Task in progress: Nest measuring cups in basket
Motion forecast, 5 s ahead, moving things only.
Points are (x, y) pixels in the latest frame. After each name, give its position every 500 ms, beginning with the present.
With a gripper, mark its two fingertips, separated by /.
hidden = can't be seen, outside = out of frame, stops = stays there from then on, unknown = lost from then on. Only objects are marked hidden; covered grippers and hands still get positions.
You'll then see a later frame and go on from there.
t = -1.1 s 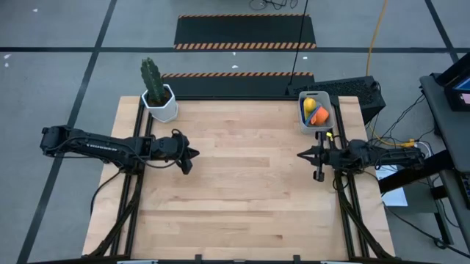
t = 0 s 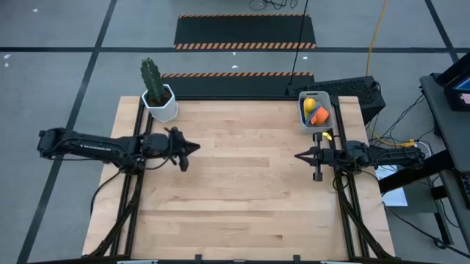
robot's left gripper: (200, 146)/(201, 147) (193, 141)/(193, 141) (190, 144)/(190, 144) (189, 147)/(189, 147) (183, 145)/(183, 145) (184, 148)/(184, 149) stops

